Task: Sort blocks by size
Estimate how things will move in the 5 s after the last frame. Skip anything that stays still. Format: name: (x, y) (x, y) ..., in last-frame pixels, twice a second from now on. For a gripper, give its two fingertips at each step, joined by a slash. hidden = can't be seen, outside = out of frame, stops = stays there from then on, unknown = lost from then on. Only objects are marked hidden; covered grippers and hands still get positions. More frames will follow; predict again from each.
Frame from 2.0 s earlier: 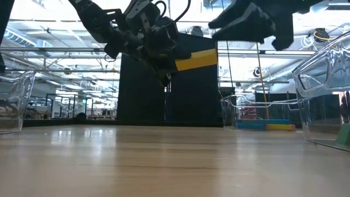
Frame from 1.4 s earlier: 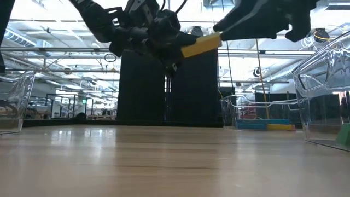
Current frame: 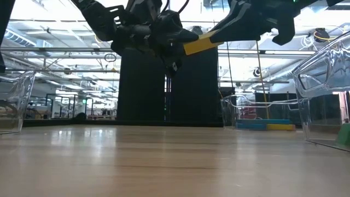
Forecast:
yellow rectangular block: (203, 43) (205, 45) (205, 45) (221, 56) (237, 68) (255, 86) (251, 95) (248, 110) (240, 123) (238, 125) (238, 125)
robot's left gripper: (198, 48)/(196, 38) (199, 49)/(198, 40) (198, 51)/(194, 33) (197, 55)/(194, 38) (196, 61)/(193, 45) (192, 75)/(190, 62) (188, 83)/(187, 72) (185, 82)/(185, 73) (179, 75)/(180, 68) (176, 79)/(178, 73) (176, 78)/(178, 72)
robot's right gripper: (210, 39)/(208, 37) (211, 42)/(209, 40) (213, 46)/(212, 44) (224, 43)/(223, 42) (239, 62)/(239, 61) (257, 81)/(258, 81) (251, 90)/(252, 90) (245, 103)/(247, 103) (242, 97)/(245, 97) (239, 73)/(241, 76) (239, 64)/(239, 68)

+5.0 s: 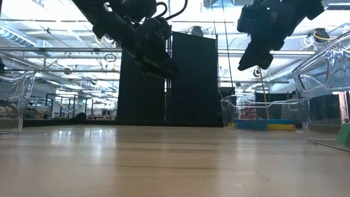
clear plastic bin: (327, 94) (331, 96) (334, 97) (337, 99) (343, 89) (347, 82) stops
clear plastic bin: (14, 102) (14, 102) (14, 102) (14, 102) (14, 102) (14, 102) (7, 100) stops
robot's left gripper: (176, 78)/(178, 72) (163, 91)/(165, 86) (149, 88)/(151, 85) (120, 59)/(122, 55) (103, 57)/(103, 53) (70, 90)/(69, 88) (44, 93)/(41, 88) (82, 70)/(82, 66) (91, 24)/(91, 21) (90, 2)/(90, 2) (92, 12)/(92, 12)
robot's right gripper: (239, 64)/(239, 68) (242, 75)/(241, 76) (278, 78)/(278, 78) (332, 61)/(332, 61) outside outside outside outside outside outside (276, 22)/(276, 22)

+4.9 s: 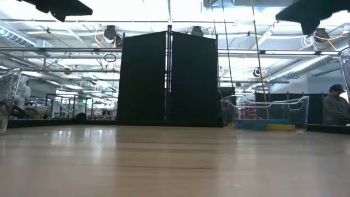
robot's left gripper: (92, 11)/(92, 11) (93, 15)/(93, 15) (102, 33)/(102, 33) (106, 43)/(106, 43) (96, 41)/(96, 41) (86, 36)/(85, 36) (84, 42)/(84, 42) (87, 45)/(87, 45) stops
robot's right gripper: (275, 16)/(275, 16) (276, 34)/(276, 34) (269, 41)/(269, 41) (263, 47)/(263, 47) (261, 46)/(261, 46) (268, 40)/(268, 40) (272, 48)/(272, 48) (271, 54)/(271, 54) (274, 55)/(274, 55) (274, 53)/(274, 53) (272, 60)/(272, 60)

